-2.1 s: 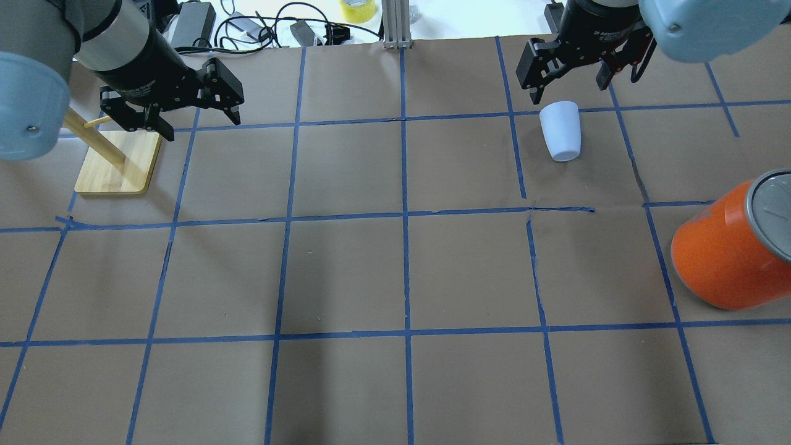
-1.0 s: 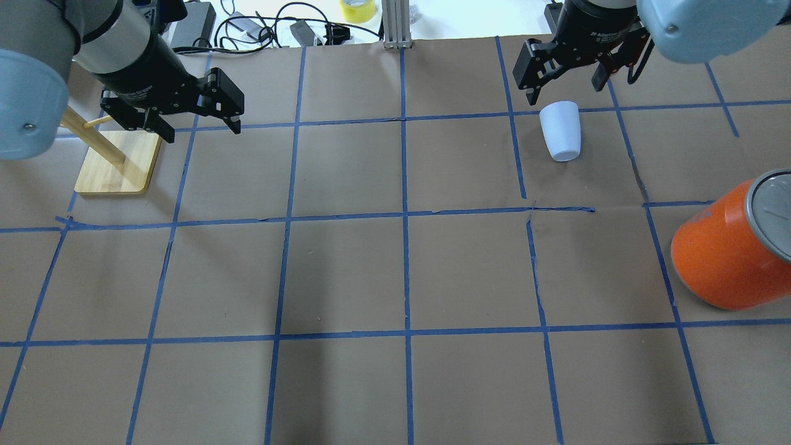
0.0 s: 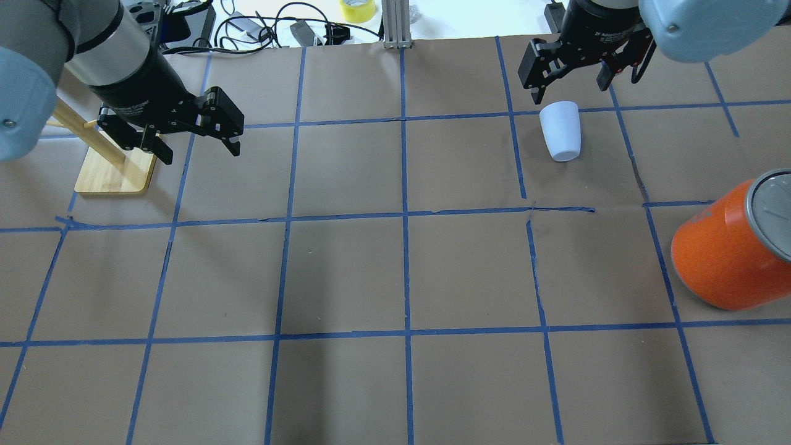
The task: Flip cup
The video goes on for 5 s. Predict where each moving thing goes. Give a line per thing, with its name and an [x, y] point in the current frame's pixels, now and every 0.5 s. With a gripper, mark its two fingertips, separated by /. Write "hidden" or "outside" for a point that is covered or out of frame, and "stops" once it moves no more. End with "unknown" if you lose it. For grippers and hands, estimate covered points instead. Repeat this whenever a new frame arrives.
robot's left gripper: [174, 159]/[235, 151] [173, 161]/[235, 152] [173, 161]/[235, 153] [172, 161]/[234, 152] [159, 158]/[222, 156] [160, 159]/[223, 155] [160, 158]/[223, 153] [161, 153]/[224, 148] stops
robot's right gripper: [539, 98]/[599, 87] [563, 84]/[620, 76] [556, 92]/[605, 86] [544, 106]/[588, 99] [543, 120]/[584, 113] [539, 130]/[578, 124] [540, 128]/[573, 122] [500, 107]/[534, 97] [402, 125]/[430, 103] [355, 165]/[366, 130] [349, 208]/[348, 173]

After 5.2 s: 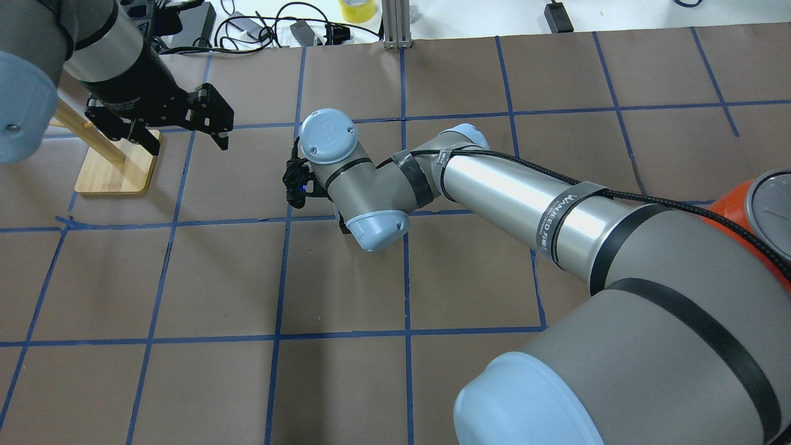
pale blue cup: hidden hidden hidden [346, 204] [346, 204] [346, 204] [346, 204] [346, 204] [348, 204] [347, 199] [330, 169]
robot's left gripper: [161, 150]/[223, 144] [160, 150]/[223, 145] [161, 150]/[224, 144] [169, 145]/[227, 134] [197, 168]/[237, 154] [233, 194]/[265, 178] [268, 200]/[292, 179] [297, 192]/[313, 169] [331, 202]/[347, 181] [349, 197]/[355, 188] [350, 174]/[351, 173]
robot's right gripper: [351, 222]/[349, 188] [341, 231]/[339, 197] [337, 230]/[336, 190] [337, 216]/[338, 174] [398, 187]/[409, 145] [495, 165]/[527, 136] [528, 157]/[577, 143] [587, 152]/[639, 148] [603, 147]/[657, 145] [606, 130]/[664, 129] [602, 123]/[663, 120]

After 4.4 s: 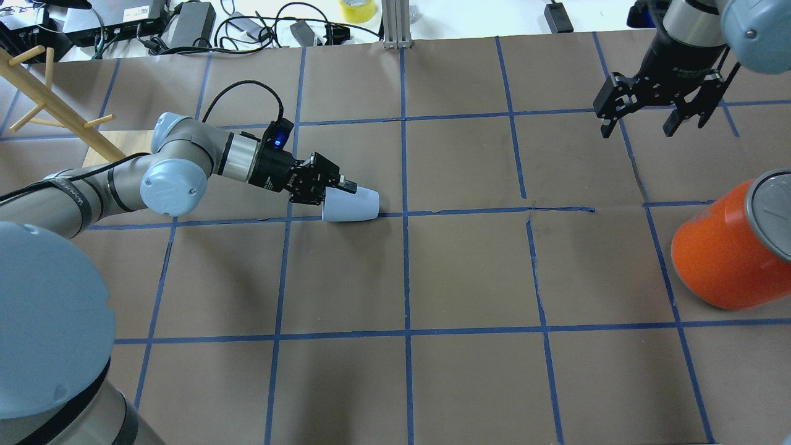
pale blue cup: [350, 204] [333, 174] [312, 144] [247, 130] [223, 140] [225, 142] stops
robot's left gripper: [345, 200]/[356, 186] [352, 182]/[353, 181] [317, 133]/[319, 132] [252, 122]/[254, 122] [236, 141]/[238, 142] [237, 149]/[240, 149] [222, 137]/[246, 143] [179, 110]/[227, 120] [163, 101]/[217, 111] [157, 110]/[217, 114] [151, 140]/[214, 143]
robot's right gripper: [606, 133]/[664, 132] [602, 124]/[663, 121] [578, 127]/[640, 121] [568, 129]/[631, 121] [569, 126]/[632, 118] [569, 128]/[632, 120] [568, 135]/[632, 127] stops

